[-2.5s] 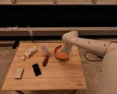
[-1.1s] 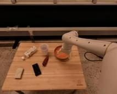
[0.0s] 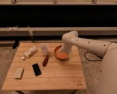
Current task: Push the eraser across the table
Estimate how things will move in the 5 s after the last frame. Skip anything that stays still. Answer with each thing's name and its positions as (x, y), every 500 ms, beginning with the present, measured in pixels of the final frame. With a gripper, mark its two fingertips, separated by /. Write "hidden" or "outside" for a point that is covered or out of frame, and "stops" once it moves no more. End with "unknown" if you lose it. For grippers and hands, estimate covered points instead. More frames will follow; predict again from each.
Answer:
dark red utility knife: (46, 61) (46, 61) (46, 61) (46, 61) (46, 61) (46, 61) (46, 61) (47, 62) (50, 63) (52, 63) (52, 63)
robot's right gripper: (68, 59)/(57, 54) (67, 59)/(56, 55) (56, 60)/(43, 58) (45, 60)/(31, 61) (41, 61)/(28, 62) (40, 62)/(28, 64) (42, 61)/(31, 63) (44, 61)/(33, 63) (48, 63)/(37, 65) stops

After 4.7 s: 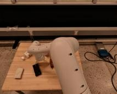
black eraser: (37, 70) (37, 70) (37, 70) (37, 70) (38, 72) (38, 76) (38, 76) (38, 76) (38, 76) (38, 76) (39, 78)
robot's right gripper: (48, 63)/(37, 65) (48, 63)/(37, 65) (48, 63)/(37, 65) (48, 63)/(37, 65) (48, 67)/(36, 69) (46, 70)/(33, 74) (45, 69)/(32, 73) (41, 68)/(33, 70) (35, 69)/(35, 69) (36, 69)/(35, 69) (38, 71)/(37, 71)

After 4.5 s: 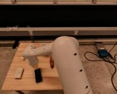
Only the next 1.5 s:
black eraser: (38, 76) (39, 78) (39, 81) (39, 84)
robot's right gripper: (36, 69)/(35, 69) (38, 71)/(37, 71) (39, 74)/(39, 74) (40, 77)/(39, 77)

